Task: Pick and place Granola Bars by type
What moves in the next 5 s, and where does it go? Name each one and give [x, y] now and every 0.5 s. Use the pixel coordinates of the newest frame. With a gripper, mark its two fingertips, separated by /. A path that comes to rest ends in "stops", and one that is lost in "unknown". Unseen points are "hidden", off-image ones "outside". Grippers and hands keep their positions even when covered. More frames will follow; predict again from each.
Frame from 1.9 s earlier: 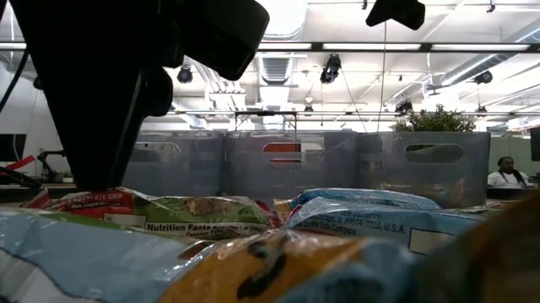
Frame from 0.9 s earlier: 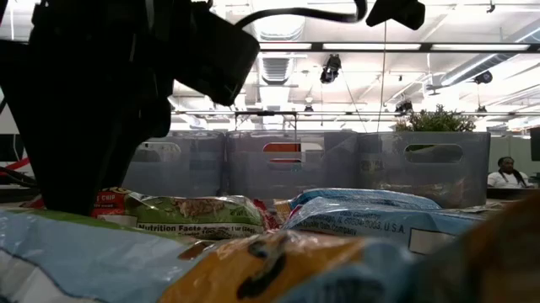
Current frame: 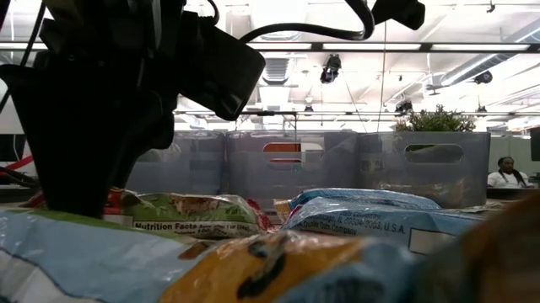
green and red granola bar: [147, 217] [131, 212] [114, 154] [195, 27] hidden [213, 55] [183, 106] [175, 142] [177, 158] [177, 175] [175, 197]
robot's left gripper: [68, 244]/[58, 246] [56, 232]/[45, 232] [56, 159]/[44, 154] [112, 15]/[105, 1] [201, 4]/outside [167, 69]/[170, 67] [174, 99]/[183, 97] [173, 148]/[183, 146] [175, 150]/[185, 148] [178, 151]/[190, 148] [177, 151]/[201, 144]

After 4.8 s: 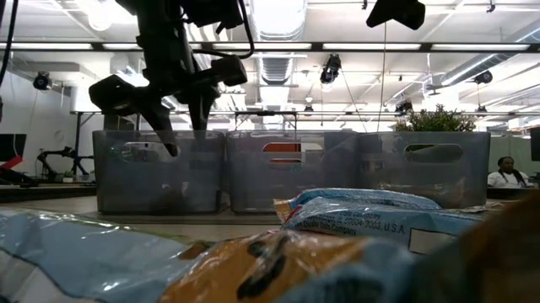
robot's left gripper: [173, 152]/[196, 147] [183, 147]/[203, 140] [231, 92]/[231, 92] [269, 30]/[269, 30] [224, 19]/[224, 19] [191, 18]/[191, 18] [189, 13]/[189, 13] [190, 16]/[190, 16] [190, 19]/[190, 19] stops
robot's right gripper: [368, 26]/[368, 26] [368, 26]/[368, 26] [368, 26]/[368, 26] [368, 26]/[368, 26] [367, 25]/[367, 25] [352, 17]/[352, 17] [328, 50]/[328, 50] [313, 70]/[313, 70] [302, 91]/[302, 91] [302, 119]/[305, 121] [298, 140]/[310, 145]

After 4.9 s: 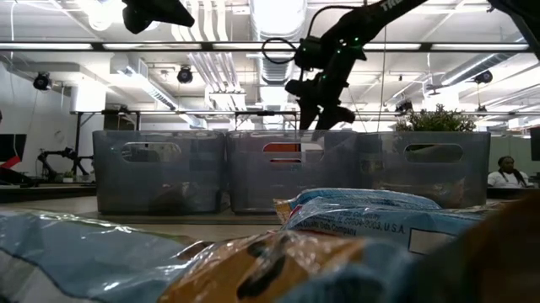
green and orange granola bar: hidden hidden hidden hidden hidden hidden hidden [311, 135] [329, 74] [349, 43] [371, 51]
robot's right gripper: [300, 137]/[311, 142] [299, 167]/[313, 171] [302, 179]/[315, 182] [304, 187]/[317, 190] [304, 192]/[317, 194] [308, 193]/[313, 194] [310, 185]/[311, 186] [323, 137]/[324, 137] [335, 70]/[336, 71] [362, 42]/[363, 44] [385, 49]/[387, 51]

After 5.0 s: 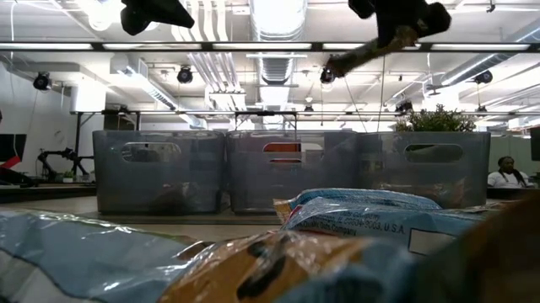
green and orange granola bar: [371, 51] [392, 104] [405, 149] [418, 193] stops
robot's left gripper: [190, 22]/[190, 22] [190, 22]/[190, 22] [190, 22]/[190, 22] [190, 22]/[190, 22] [189, 23]/[191, 18] [188, 24]/[192, 14] [188, 22]/[192, 12] [190, 15]/[194, 5] [192, 6]/outside outside outside
robot's right gripper: [385, 49]/[387, 51] [403, 103]/[405, 104] [419, 136]/[422, 137] [398, 140]/[419, 148] [382, 118]/[398, 130] [363, 88]/[369, 98] [337, 39]/[337, 40] [339, 19]/[339, 19] [343, 17]/[343, 17] [346, 20]/[346, 20] [357, 19]/[357, 19]

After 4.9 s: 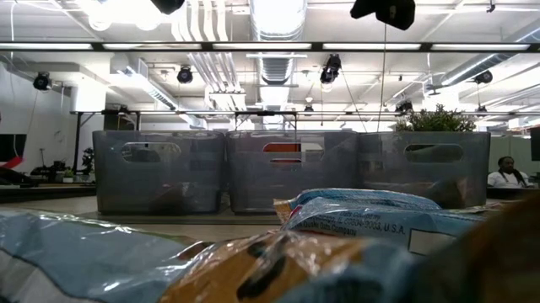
robot's left gripper: outside outside outside outside outside outside outside [149, 154]/outside [130, 237]/outside [148, 239]/outside [112, 268]/outside
robot's right gripper: [354, 16]/[354, 16] [362, 23]/[362, 23] [362, 23]/[362, 23] [367, 31]/[367, 31] [368, 32]/[368, 32] [370, 35]/[370, 35] [373, 39]/[373, 39] stops

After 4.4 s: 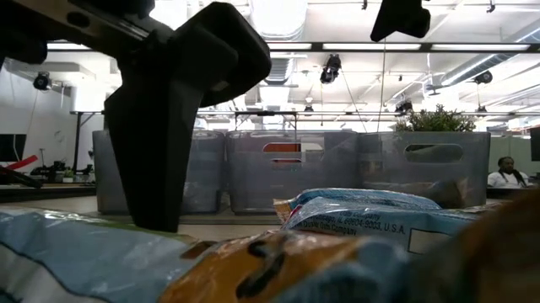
blue and orange granola bar: [226, 265] [220, 264] [213, 263] [244, 216] [253, 83] [290, 15] [340, 41] [363, 64] [373, 66] [386, 52] [397, 70]
robot's left gripper: [148, 235]/outside [121, 265]/outside [54, 282]/outside [39, 275]/outside [95, 109]/[56, 99] [209, 34]/[196, 27] [298, 54]/[296, 50] [330, 79]/[330, 78] [346, 75]/[349, 71] [368, 56]/[373, 50] [384, 67]/[390, 60]
robot's right gripper: [373, 40]/[373, 40] [373, 40]/[373, 40] [373, 41]/[373, 41] [372, 41]/[372, 41] [372, 41]/[372, 41] [373, 41]/[373, 41] [395, 25]/[396, 25] [403, 12]/[403, 12] [403, 14]/[403, 14] outside outside

